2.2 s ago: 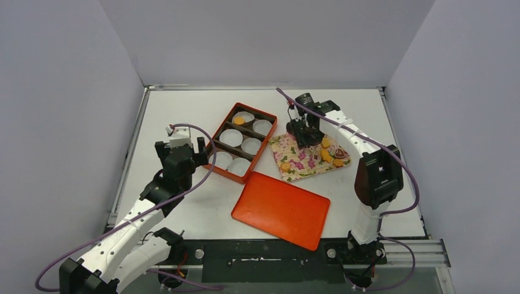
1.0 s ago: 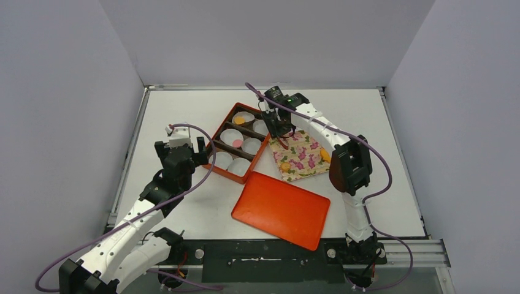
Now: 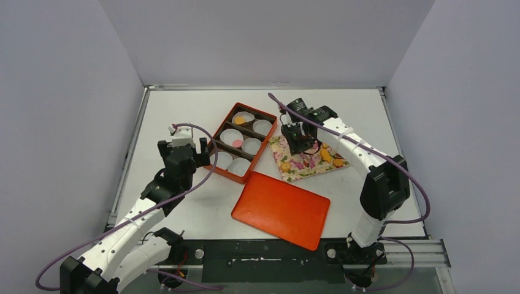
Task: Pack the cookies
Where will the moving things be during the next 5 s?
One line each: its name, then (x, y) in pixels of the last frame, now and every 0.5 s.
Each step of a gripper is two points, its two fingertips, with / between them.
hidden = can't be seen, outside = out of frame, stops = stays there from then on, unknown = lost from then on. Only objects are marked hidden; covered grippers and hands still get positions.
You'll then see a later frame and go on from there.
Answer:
metal tongs with black tips: (298, 146) (298, 169) (298, 173) (298, 176) (294, 177) (287, 165) (279, 154) (272, 148) (266, 153) (262, 158) (260, 154)
robot's right gripper: (293, 153)/(297, 152) (295, 178)/(300, 175) (295, 181)/(302, 178) (297, 184)/(304, 180) (296, 187)/(304, 182) (298, 181)/(303, 178) (292, 163)/(298, 160) (273, 159)/(277, 156) (267, 163)/(271, 160) (264, 164)/(271, 159) (263, 161)/(269, 156)

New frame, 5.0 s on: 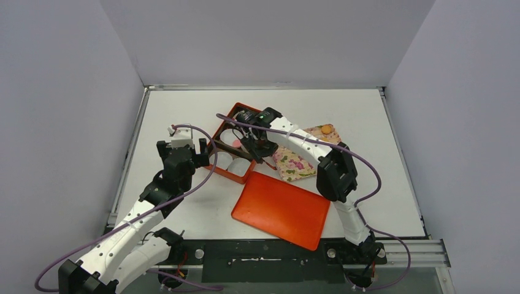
orange round cookie: (327, 129) hidden hidden hidden hidden hidden hidden (279, 102) hidden hidden hidden
metal tongs with black tips: (260, 154) (287, 141) (322, 141) (329, 141) (333, 141) (332, 143) (326, 138) (290, 120) (281, 127) (276, 136) (274, 136)
robot's right gripper: (263, 161)/(269, 156) (287, 149)/(295, 146) (319, 148)/(327, 146) (327, 148)/(335, 147) (329, 148)/(337, 147) (328, 150)/(334, 149) (324, 149)/(329, 147) (292, 131)/(297, 129) (280, 140)/(284, 138) (277, 144)/(281, 142) (274, 144)/(279, 142)

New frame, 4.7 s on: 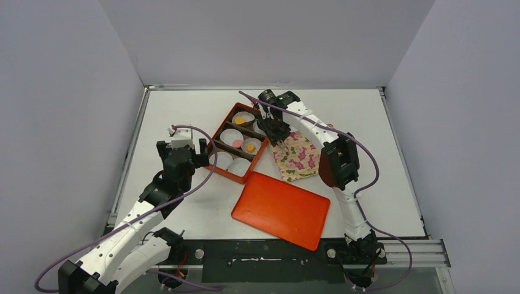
metal tongs with black tips: (274, 136) (275, 135) (275, 133) (303, 140) (330, 150) (336, 154) (332, 154) (327, 151) (311, 147) (286, 156) (263, 164)
robot's right gripper: (276, 145)/(280, 143) (273, 144)/(280, 141) (274, 142)/(280, 138) (299, 143)/(306, 141) (327, 160)/(334, 159) (331, 159)/(339, 159) (329, 162)/(337, 161) (326, 159)/(329, 158) (314, 156)/(318, 155) (287, 154)/(291, 152) (266, 168)/(269, 166)

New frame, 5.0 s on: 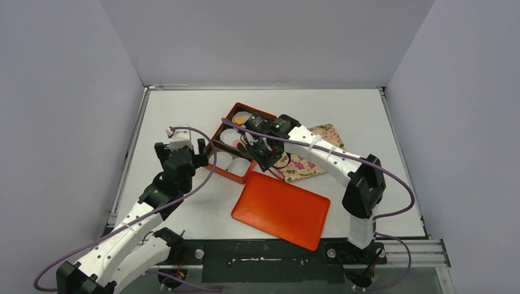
metal tongs with black tips: (263, 163) (261, 172) (259, 174) (260, 172) (265, 166) (314, 158) (335, 164) (342, 168) stops
robot's left gripper: (173, 149)/(199, 146) (159, 152)/(185, 145) (158, 153)/(183, 146) (158, 153)/(184, 145) (160, 152)/(185, 146) (161, 152)/(187, 146) stops
robot's right gripper: (265, 169)/(269, 166) (260, 179)/(263, 176) (260, 183)/(263, 180) (257, 181)/(263, 175) (264, 173)/(270, 169) (310, 162)/(317, 160) (334, 172)/(342, 173) (336, 178)/(346, 179) stops

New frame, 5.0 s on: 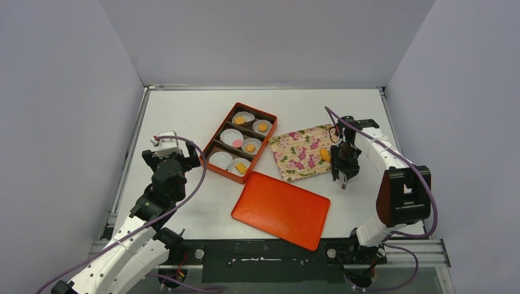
metal tongs with black tips: (342, 170) (339, 161) (299, 149) (259, 152) (241, 164) (238, 167) (236, 168) (249, 162) (292, 159) (352, 162) (358, 172)
robot's right gripper: (336, 179)/(344, 180) (334, 170)/(340, 171) (296, 153)/(302, 151) (253, 161)/(258, 158) (241, 171)/(245, 168) (238, 175)/(242, 172) (237, 177)/(243, 172) (240, 168)/(246, 164) (289, 149)/(296, 147) (349, 156)/(356, 159) (356, 174)/(364, 179)

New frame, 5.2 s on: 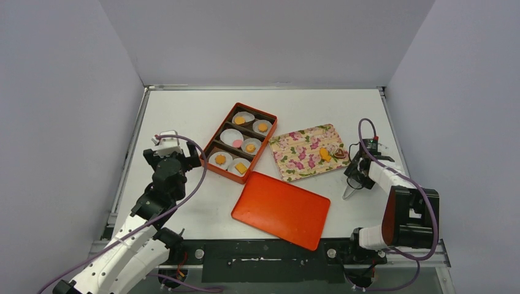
orange fish-shaped cookie: (326, 155) (326, 155) hidden hidden (345, 141) stops
chocolate ring cookie: (339, 153) hidden hidden hidden (358, 141) stops
floral tray: (310, 152) (310, 152) (310, 152) (315, 149) (331, 139) stops
orange-red box lid: (281, 210) (281, 210) (281, 210) (281, 210) (281, 210) (281, 210) (276, 207) (274, 200) (274, 184) (265, 174) (260, 168)
robot's left gripper: (165, 151)/(190, 146) (171, 152)/(196, 148) (179, 160)/(203, 157) (190, 173)/(213, 168) (199, 179)/(221, 175) (203, 183)/(224, 180) (206, 184)/(227, 181) (207, 181)/(227, 177) (219, 172)/(235, 169) (231, 167)/(243, 165) (241, 160)/(242, 160)
robot's right gripper: (352, 177)/(362, 183) (330, 158)/(352, 165) (277, 165)/(299, 160) (290, 161)/(311, 158) (284, 163)/(304, 156) (281, 185)/(289, 179) (281, 187)/(281, 187) (287, 173)/(287, 173) (296, 161)/(296, 161) (291, 160)/(291, 160) (287, 155)/(287, 155)

